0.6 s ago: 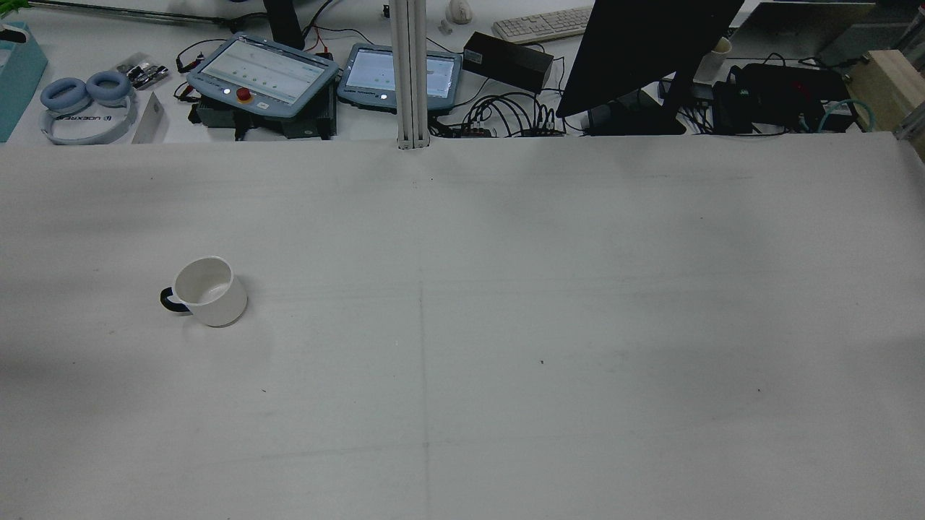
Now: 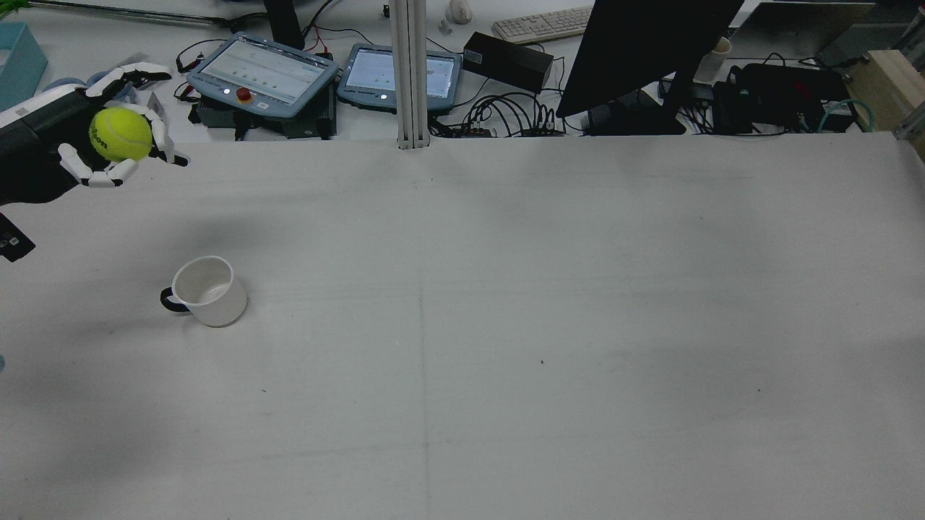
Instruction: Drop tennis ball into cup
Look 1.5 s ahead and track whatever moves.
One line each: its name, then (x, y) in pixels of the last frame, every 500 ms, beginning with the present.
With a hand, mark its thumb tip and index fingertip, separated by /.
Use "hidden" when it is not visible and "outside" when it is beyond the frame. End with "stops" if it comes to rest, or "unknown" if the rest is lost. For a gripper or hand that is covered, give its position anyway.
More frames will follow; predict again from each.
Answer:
yellow tennis ball: (121, 134) (158, 189) (163, 220) (198, 273)
five-fingered robot hand: (136, 163)/(185, 162) (175, 217)/(214, 210) (180, 240)/(214, 232) (184, 240)/(215, 229)

